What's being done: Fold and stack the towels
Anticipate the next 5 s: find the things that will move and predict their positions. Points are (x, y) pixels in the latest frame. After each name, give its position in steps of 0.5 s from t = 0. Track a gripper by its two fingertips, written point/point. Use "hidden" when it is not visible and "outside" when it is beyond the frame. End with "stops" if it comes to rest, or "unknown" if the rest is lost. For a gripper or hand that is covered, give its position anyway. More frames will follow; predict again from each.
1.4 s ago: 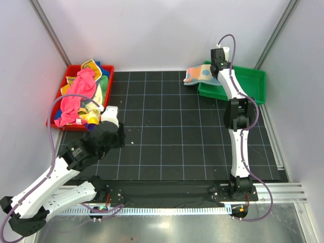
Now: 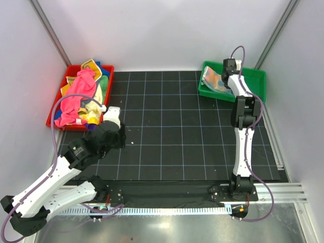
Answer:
robot's left gripper: (117, 135)/(125, 136) (118, 135)/(126, 136) (118, 135)/(126, 136) (119, 124)/(131, 124) (84, 101)/(94, 92) (73, 104)/(79, 95) (76, 99)/(78, 97) (79, 93)/(81, 88) (76, 99)/(81, 92) (79, 100)/(79, 100) (86, 91)/(86, 91)
robot's right gripper: (235, 89)/(236, 89) (237, 89)/(241, 89) (232, 83)/(245, 86) (192, 82)/(207, 87) (173, 100)/(187, 103) (169, 98)/(182, 100) (168, 97)/(181, 99) stops

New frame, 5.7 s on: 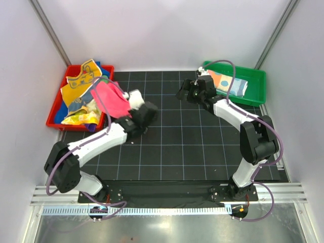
pink towel: (114, 103) (139, 125) (152, 138) (153, 138) (153, 138) (157, 133) (161, 128) stops
robot's left gripper: (145, 115)/(145, 115) (176, 148)/(176, 148) (139, 133)/(149, 128) (122, 131)/(129, 126) (127, 127)/(133, 123) (134, 122)/(141, 119) (144, 113)/(150, 110) (148, 117)/(154, 116) (148, 118)/(152, 117) (149, 112)/(149, 112) (148, 111)/(148, 111)
robot's right gripper: (177, 96)/(190, 98) (177, 99)/(190, 102) (158, 109)/(168, 108) (144, 117)/(152, 115) (149, 113)/(151, 113) (169, 108)/(170, 108) (181, 106)/(182, 106) (181, 106)/(182, 106) (182, 106)/(183, 107) (183, 106)/(184, 107) (181, 104)/(188, 105)

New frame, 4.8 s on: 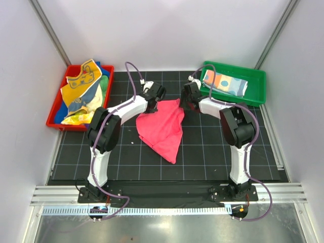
pink towel: (161, 128) (161, 128) (161, 128) (161, 128) (162, 126) (166, 117) (170, 119) (165, 108) stops
robot's left gripper: (148, 111)/(148, 111) (148, 110)/(148, 110) (148, 109)/(148, 109) (146, 108)/(146, 108) (144, 104)/(144, 104) (143, 92)/(143, 92) (139, 108)/(139, 108) (131, 98)/(131, 98) (111, 89)/(111, 89) (107, 90)/(107, 90) (102, 88)/(102, 88)
robot's right gripper: (181, 105)/(188, 106) (180, 103)/(188, 104) (176, 100)/(184, 100) (182, 103)/(184, 103) (187, 101)/(187, 101) (191, 86)/(191, 86) (197, 93)/(198, 92) (198, 82)/(199, 82) (204, 66)/(205, 66) (205, 69)/(205, 69) (212, 66)/(213, 66)

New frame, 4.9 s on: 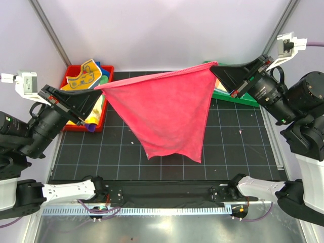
pink towel: (165, 109) (160, 107) (156, 105) (157, 99) (158, 95) (159, 97) (159, 101) (158, 105) (158, 110) (158, 115) (158, 117)
robot's left gripper: (103, 88)/(103, 88) (102, 85)/(102, 85) (117, 56)/(117, 56) (124, 53)/(124, 53) (131, 54)/(131, 54) (131, 50)/(131, 50) (131, 54)/(131, 54) (131, 73)/(131, 73) (128, 87)/(128, 87) (127, 95)/(127, 95) (128, 102)/(128, 102)
robot's right gripper: (212, 65)/(213, 65) (207, 67)/(207, 66) (188, 57)/(189, 57) (185, 53)/(186, 53) (187, 54)/(187, 54) (185, 56)/(185, 56) (184, 58)/(184, 58) (186, 75)/(186, 75) (185, 88)/(186, 88) (186, 95)/(186, 95) (186, 102)/(187, 102)

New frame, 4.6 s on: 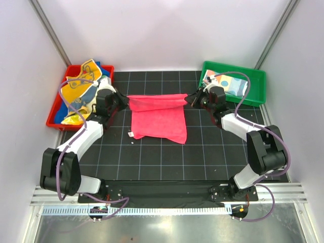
robot's left gripper: (127, 98)/(128, 98) (127, 103)/(127, 103) (130, 116)/(130, 116) (130, 131)/(133, 130) (129, 135)/(134, 133) (130, 142)/(136, 139) (130, 139)/(136, 136) (132, 139)/(137, 136) (134, 138)/(134, 138) (130, 138)/(130, 138) (127, 146)/(129, 145)
robot's right gripper: (186, 98)/(187, 98) (186, 103)/(187, 103) (186, 117)/(186, 117) (184, 129)/(186, 130) (188, 133)/(192, 135) (184, 141)/(189, 142) (182, 141)/(186, 142) (181, 141)/(186, 142) (184, 142)/(185, 143) (189, 145)/(189, 145) (190, 146)/(192, 146)

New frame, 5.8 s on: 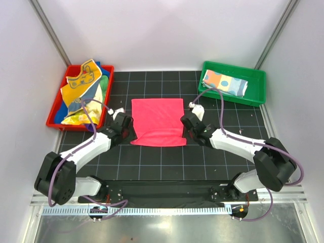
robot's left gripper: (129, 139)/(135, 136) (130, 142)/(136, 140) (131, 142)/(134, 142) (131, 142)/(131, 142) (126, 143)/(132, 141) (134, 134)/(139, 133) (130, 139)/(136, 138) (131, 104)/(137, 101) (128, 98)/(134, 95) (130, 101)/(137, 98) (130, 101)/(136, 99)
robot's right gripper: (185, 132)/(190, 133) (181, 126)/(188, 127) (183, 128)/(185, 129) (186, 134)/(188, 135) (186, 137)/(190, 137) (182, 139)/(185, 139) (186, 134)/(191, 134) (182, 99)/(187, 100) (180, 95)/(186, 97) (181, 100)/(185, 101) (181, 101)/(183, 102)

